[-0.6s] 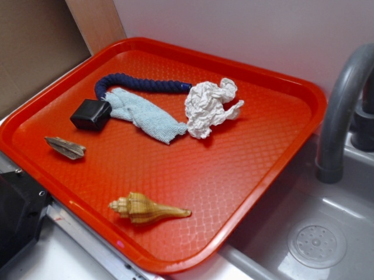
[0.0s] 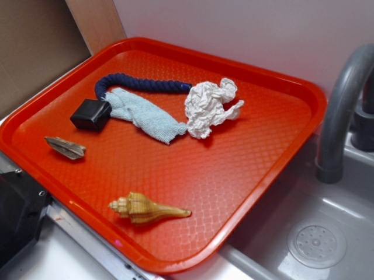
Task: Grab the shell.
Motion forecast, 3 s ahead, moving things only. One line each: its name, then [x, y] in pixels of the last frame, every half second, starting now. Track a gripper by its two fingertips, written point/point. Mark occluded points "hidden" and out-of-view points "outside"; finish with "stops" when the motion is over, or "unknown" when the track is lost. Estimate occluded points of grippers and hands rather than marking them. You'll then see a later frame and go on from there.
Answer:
tan spiral seashell: [146, 209] [146, 209] [146, 209] [146, 209] [144, 212] [135, 200] [129, 193]
robot's right gripper: outside outside [89, 59]/[85, 81] [144, 165]/[130, 206] [149, 205]/[139, 248] [146, 205]/[141, 240] [120, 140]/[124, 169]

